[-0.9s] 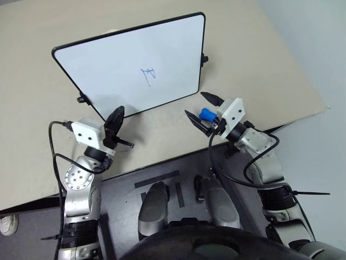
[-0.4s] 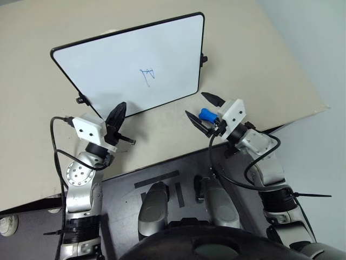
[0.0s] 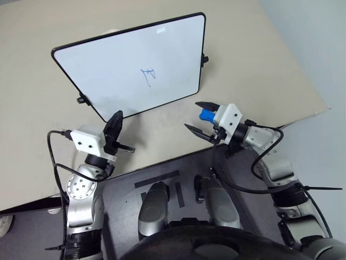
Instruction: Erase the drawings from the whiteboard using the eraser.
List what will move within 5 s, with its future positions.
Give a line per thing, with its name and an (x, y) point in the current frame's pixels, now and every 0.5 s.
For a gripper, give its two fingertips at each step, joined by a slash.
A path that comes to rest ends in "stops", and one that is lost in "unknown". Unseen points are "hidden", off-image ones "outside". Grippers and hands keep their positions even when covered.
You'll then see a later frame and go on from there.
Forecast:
blue bone-shaped eraser: (211, 118) (211, 118) (214, 112) (211, 116) (212, 111) (164, 73) (154, 77) (141, 68) (136, 82) (137, 82) (145, 85)
left gripper: (119, 110)/(122, 112) (129, 119)/(132, 120) (135, 116)/(137, 117) (136, 116)/(139, 117) (137, 113)/(139, 114) (139, 108)/(142, 110) (138, 106)/(141, 107) stops
right gripper: (184, 124)/(195, 103) (202, 140)/(209, 120) (209, 131)/(219, 111) (210, 122)/(217, 108) (212, 113)/(215, 108) (167, 74)/(168, 66) (158, 78)/(155, 69) (146, 69)/(142, 59) (142, 82)/(138, 73) (143, 82)/(139, 74) (150, 85)/(147, 77)

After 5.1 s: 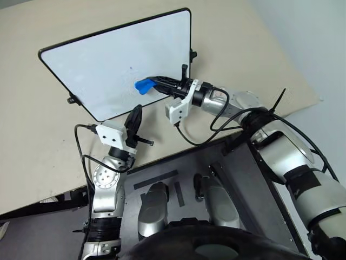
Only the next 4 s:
blue bone-shaped eraser: (146, 85) (145, 70) (130, 75) (141, 90) (123, 76) (132, 89) (157, 93) (195, 119) (193, 118)
left gripper: (139, 105)/(142, 106) (139, 105)/(142, 106) (139, 104)/(142, 105) (139, 106)/(142, 107) (141, 103)/(144, 104) (142, 103)/(145, 105) (140, 106)/(143, 107) (132, 107)/(134, 108) (129, 106)/(131, 107)
right gripper: (151, 86)/(148, 77) (151, 71)/(147, 62) (137, 75)/(132, 66) (146, 90)/(142, 82) (130, 76)/(125, 66) (138, 89)/(135, 80) (161, 94)/(160, 86) (196, 121)/(198, 112) (192, 122)/(197, 101)

